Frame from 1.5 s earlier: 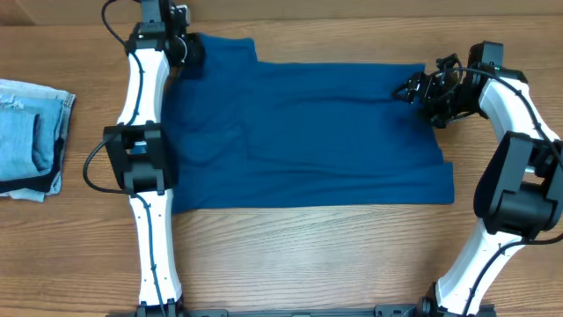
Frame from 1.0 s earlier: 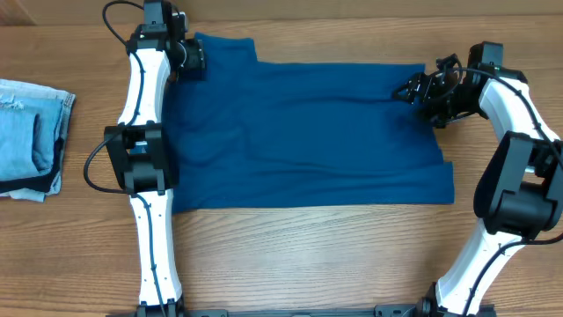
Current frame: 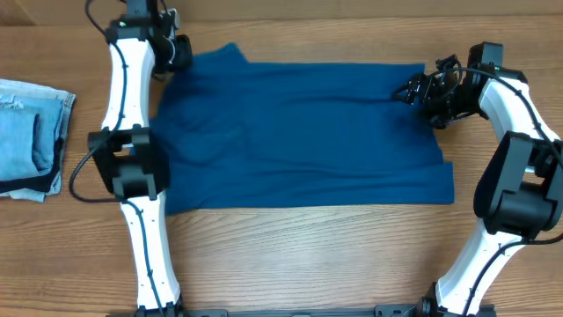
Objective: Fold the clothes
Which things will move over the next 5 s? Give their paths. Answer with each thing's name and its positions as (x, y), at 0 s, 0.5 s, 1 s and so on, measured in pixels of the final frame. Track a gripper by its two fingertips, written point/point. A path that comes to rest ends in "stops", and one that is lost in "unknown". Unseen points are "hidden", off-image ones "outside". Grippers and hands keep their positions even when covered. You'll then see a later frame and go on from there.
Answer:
dark blue t-shirt: (289, 135) (291, 138) (294, 142) (296, 144) (296, 144) (296, 144) (296, 144) (296, 144) (296, 144) (297, 146) (299, 148)
robot's left gripper: (189, 63)/(189, 63) (198, 107)/(202, 106) (191, 65)/(213, 61) (220, 76)/(238, 73) (220, 82)/(221, 82) (221, 65)/(223, 65) (231, 83)/(236, 82) (216, 65)/(228, 64) (223, 78)/(241, 77) (238, 85)/(238, 85) (270, 114)/(279, 114)

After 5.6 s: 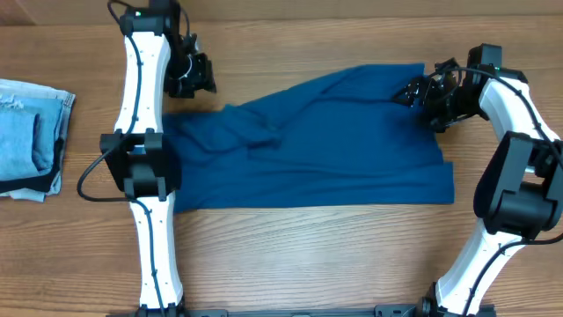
robot's left gripper: (196, 96)/(217, 90) (238, 110)/(242, 109) (238, 103)/(238, 103) (216, 109)/(239, 110) (223, 112)/(242, 114) (230, 125)/(230, 125) (235, 145)/(235, 145) (229, 136)/(230, 136) (213, 133)/(223, 133) (214, 111)/(229, 110) (234, 113)/(249, 113)
robot's right gripper: (392, 101)/(412, 118) (392, 101)/(412, 118) (391, 102)/(411, 120) (391, 102)/(411, 120) (391, 103)/(411, 120) (391, 104)/(411, 122) (391, 104)/(411, 122) (391, 103)/(411, 121) (391, 103)/(411, 120) (414, 62)/(442, 77) (412, 54)/(441, 63)

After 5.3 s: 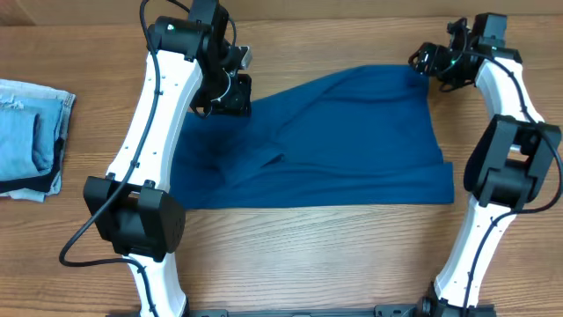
robot's left gripper: (234, 113)/(249, 113) (234, 114)/(248, 114) (234, 116)/(248, 116) (234, 114)/(248, 114) (235, 109)/(249, 110) (236, 107)/(250, 107) (236, 106)/(251, 106) (236, 103)/(251, 104) stops
robot's right gripper: (410, 62)/(435, 71) (402, 64)/(421, 71) (417, 71)/(417, 71) (435, 88)/(435, 88) (433, 95)/(459, 105) (418, 108)/(439, 117) (419, 111)/(425, 114) (426, 83)/(431, 86) (429, 76)/(431, 78) (425, 55)/(431, 58) (422, 57)/(438, 64)

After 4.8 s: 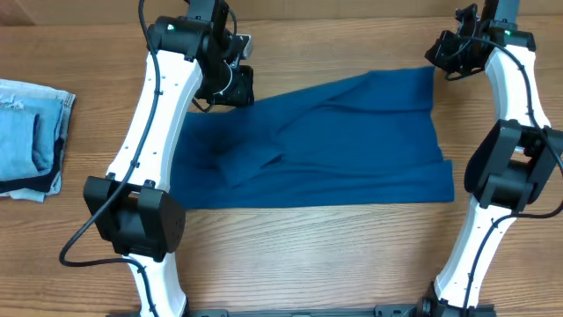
robot's left gripper: (237, 101)/(252, 101) (237, 101)/(252, 101) (237, 101)/(252, 101) (237, 101)/(252, 101) (237, 100)/(252, 101) (237, 100)/(252, 101) (237, 100)/(252, 101) (230, 127)/(243, 127) (211, 145)/(231, 144) (216, 160)/(239, 155) (183, 155)/(208, 141)
robot's right gripper: (426, 55)/(427, 56) (416, 68)/(431, 75) (416, 77)/(418, 78) (419, 49)/(419, 49) (427, 52)/(427, 52) (440, 36)/(440, 36) (448, 98)/(448, 98) (456, 105)/(458, 106) (444, 97)/(458, 103) (422, 115)/(443, 125) (421, 114)/(443, 125)

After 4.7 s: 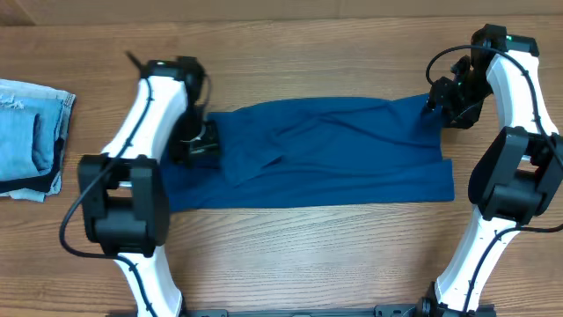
robot's left gripper: (192, 169)/(215, 163) (196, 151)/(215, 138) (205, 146)/(206, 146) (160, 140)/(160, 140) (158, 143)/(163, 139) (158, 144)/(164, 139) (158, 144)/(164, 139) (191, 142)/(202, 138) (209, 163)/(232, 162) (172, 167)/(197, 156) (177, 153)/(195, 142)
robot's right gripper: (422, 114)/(443, 125) (422, 114)/(443, 124) (422, 114)/(443, 124) (422, 110)/(443, 121) (426, 115)/(449, 125) (428, 122)/(429, 122) (451, 123)/(467, 130) (414, 106)/(418, 108) (370, 125)/(387, 131) stops

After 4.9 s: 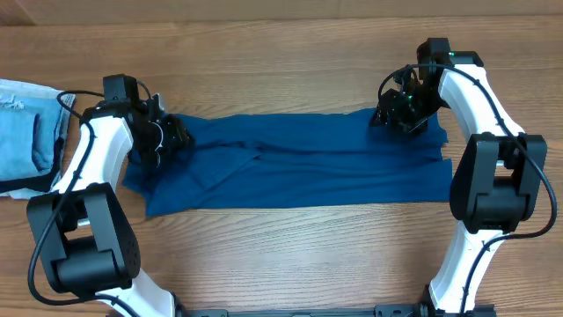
dark blue t-shirt: (292, 160) (292, 160) (292, 160) (292, 160) (292, 160) (292, 160) (292, 160) (292, 160) (292, 160) (292, 160) (304, 160)
robot's left gripper: (178, 151)/(193, 142) (156, 158)/(177, 144) (180, 169)/(197, 162) (195, 163)/(195, 163) (178, 180)/(178, 180) (156, 191)/(173, 180) (144, 104)/(158, 99) (160, 123)/(181, 117) (135, 91)/(153, 84) (195, 114)/(214, 114) (201, 140)/(218, 140)
robot's right gripper: (370, 125)/(388, 132) (370, 125)/(388, 132) (370, 125)/(388, 132) (370, 125)/(388, 132) (370, 125)/(388, 132) (369, 123)/(388, 130) (364, 119)/(379, 125) (282, 150)/(300, 146) (289, 132)/(293, 132) (331, 138)/(335, 138) (371, 137)/(375, 138)

